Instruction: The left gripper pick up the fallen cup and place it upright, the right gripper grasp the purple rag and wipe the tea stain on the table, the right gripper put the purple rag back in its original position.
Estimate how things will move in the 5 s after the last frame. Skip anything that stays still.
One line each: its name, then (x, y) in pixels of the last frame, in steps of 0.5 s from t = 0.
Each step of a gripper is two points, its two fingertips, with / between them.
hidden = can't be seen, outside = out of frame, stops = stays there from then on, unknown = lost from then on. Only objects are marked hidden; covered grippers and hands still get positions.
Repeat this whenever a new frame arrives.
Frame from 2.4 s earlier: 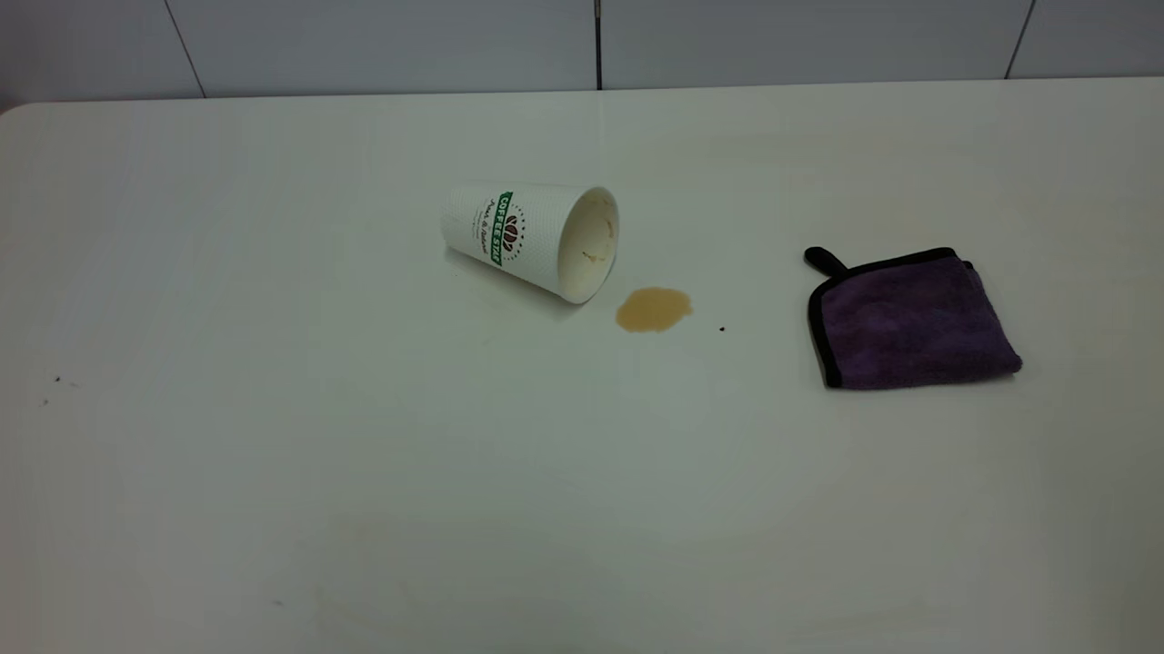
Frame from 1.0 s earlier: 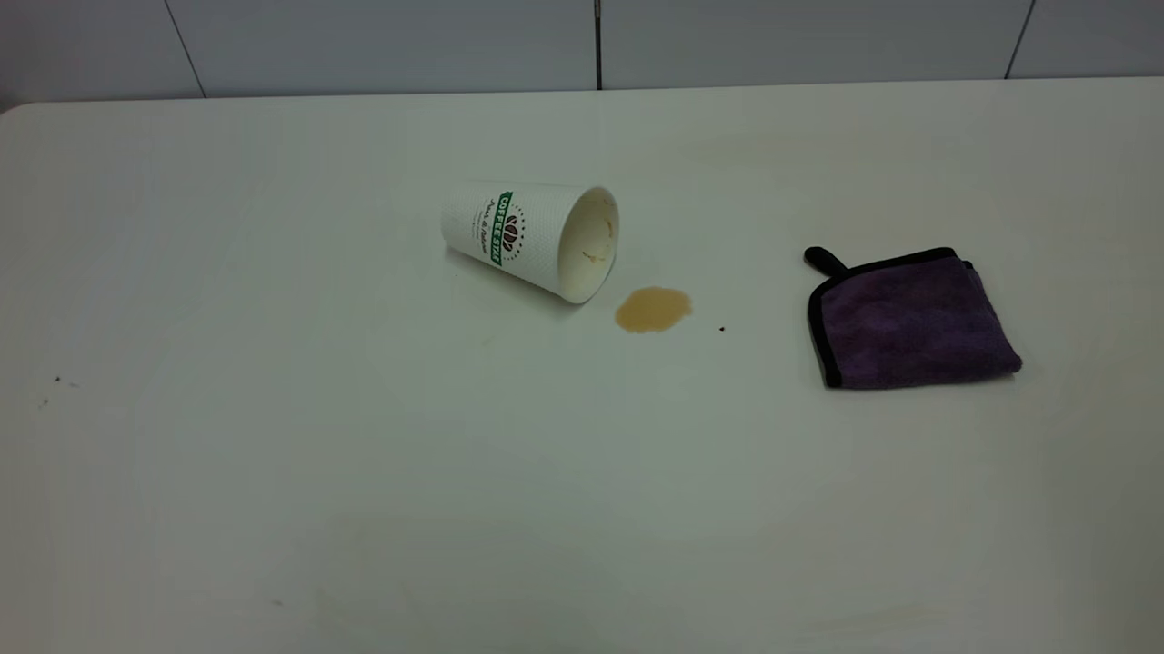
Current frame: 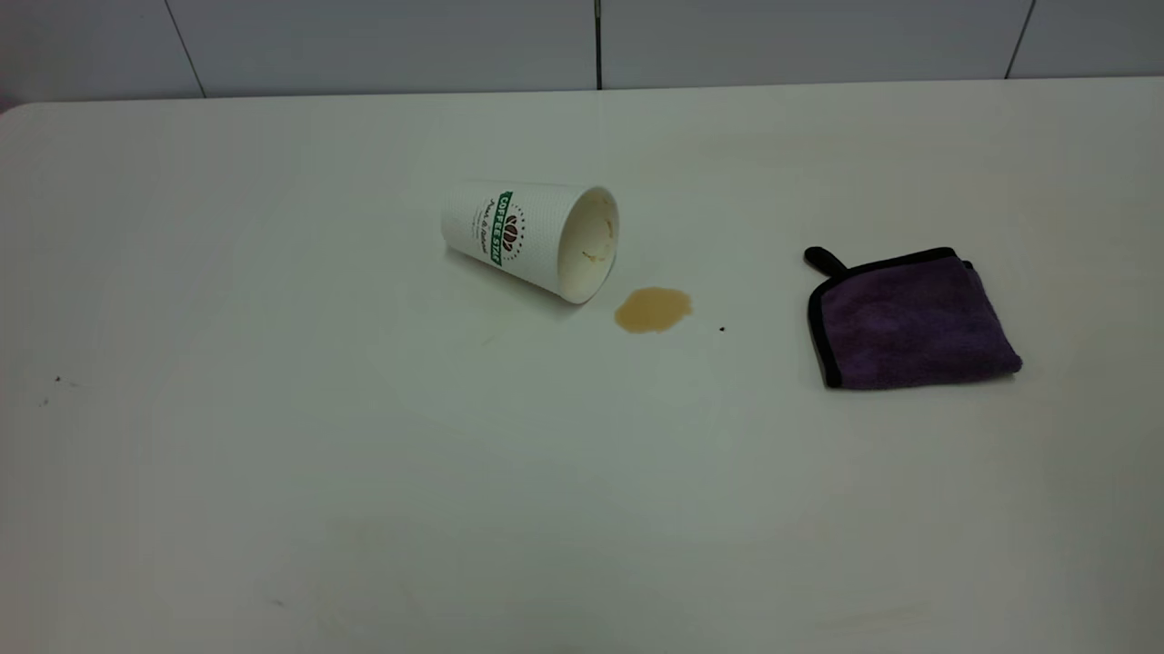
white paper cup: (533, 240) (533, 240) (533, 240) (533, 240) (533, 240) (533, 240) (523, 235) (512, 230) (505, 172) (469, 161) (465, 196)
robot's left gripper: outside outside (183, 87)/(262, 108) (471, 114)/(535, 157) (564, 135)/(615, 185) (553, 160)/(599, 211) (543, 174)/(582, 221) (523, 186)/(539, 207) (506, 136)/(506, 136) (408, 117)/(408, 117) (428, 149)/(428, 149)

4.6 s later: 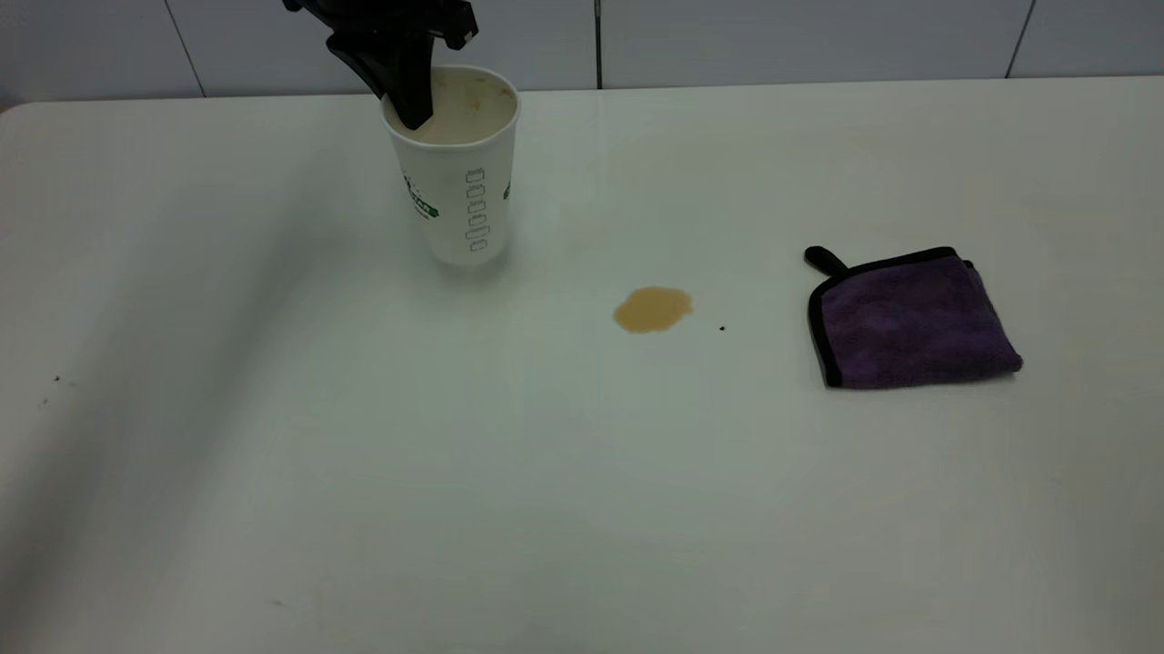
white paper cup: (457, 163) (468, 208) (473, 215) stops
robot's left gripper: (416, 119)/(416, 119) (430, 165)/(430, 165) (432, 170)/(438, 172) (417, 139)/(454, 151) outside outside outside outside outside outside outside

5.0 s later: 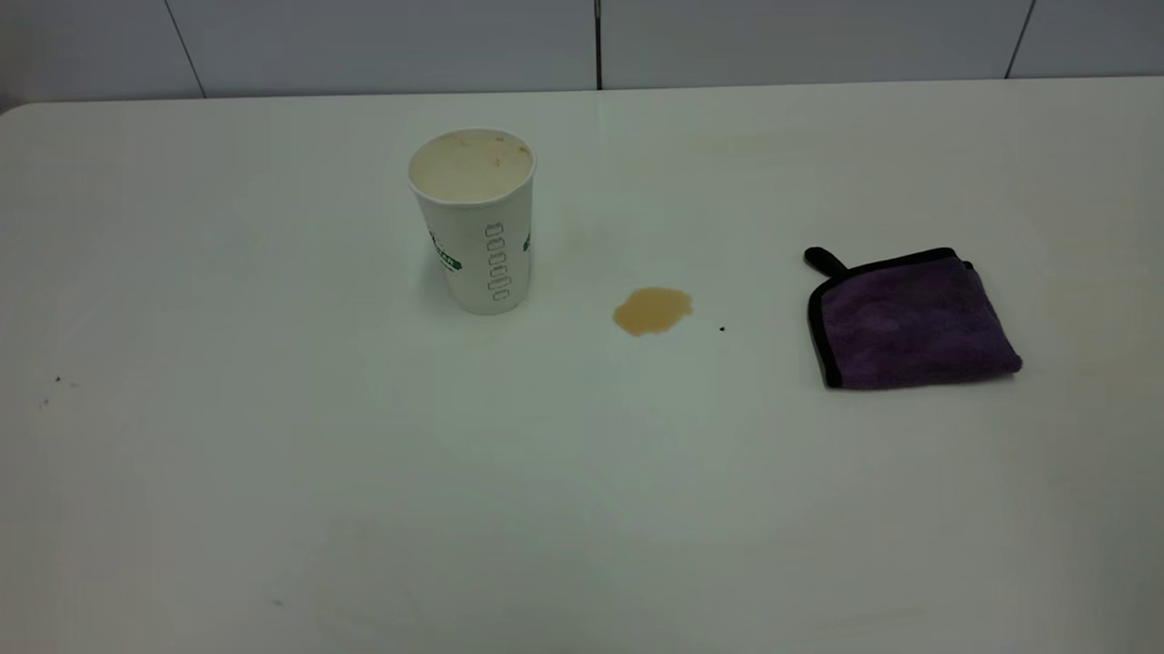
purple rag with black trim: (913, 322) (913, 322) (913, 322) (913, 322) (913, 322) (913, 322) (913, 322) (902, 320) (849, 313) (788, 329) (723, 360)
robot's right gripper: outside outside outside outside (1030, 205)/(1110, 160) (879, 289)/(936, 251) (845, 322)/(895, 285) (828, 359)/(878, 328) (829, 342)/(834, 339) (667, 315)/(673, 312) (583, 352)/(588, 347)

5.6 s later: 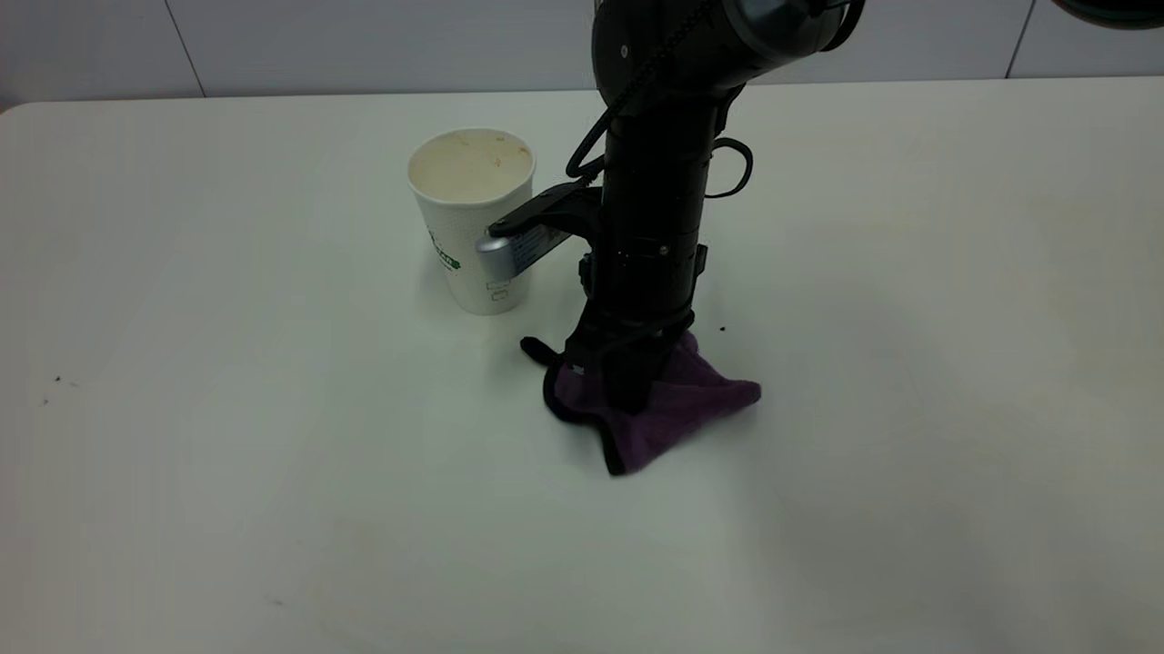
purple rag with black trim: (644, 398) (721, 359) (799, 320) (837, 300) (827, 304) (826, 307) (919, 292) (937, 292) (955, 292) stops
robot's right gripper: (596, 435)/(600, 430) (703, 303)/(708, 297) (849, 301)/(856, 298) (662, 372)/(669, 368) (524, 475)/(531, 469) (764, 335)/(771, 331) (897, 308)/(910, 303) (883, 284)/(942, 266) (920, 25)/(988, 13) (1127, 60)/outside outside

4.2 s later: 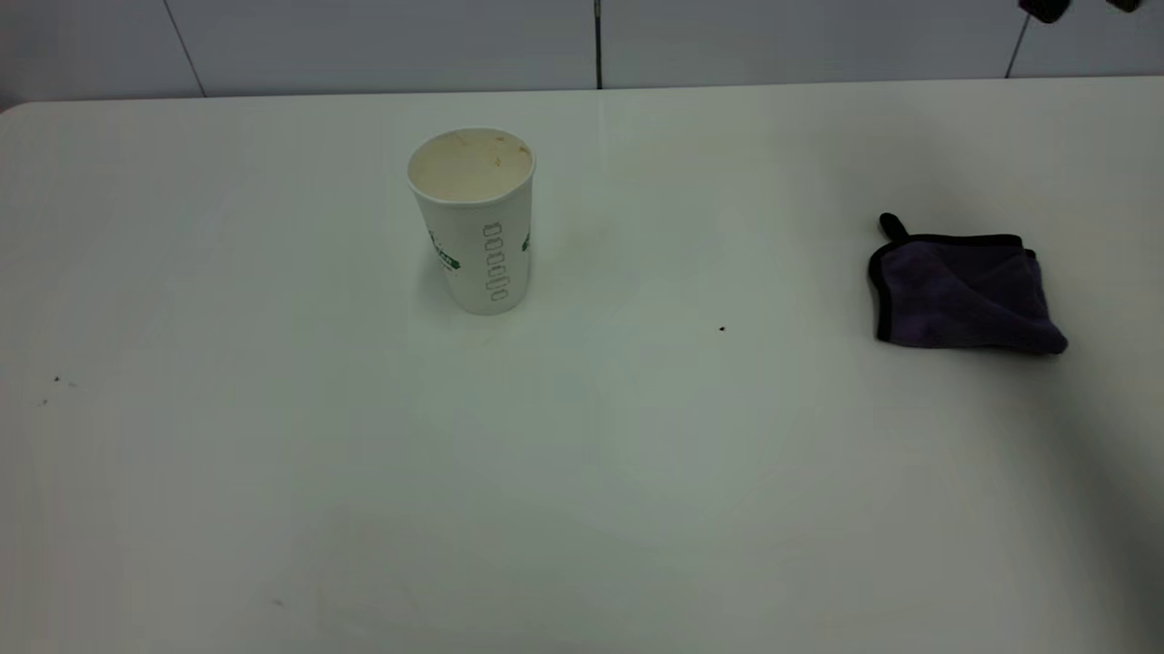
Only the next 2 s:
robot's right gripper: (981, 18)/(1058, 8) outside outside outside outside

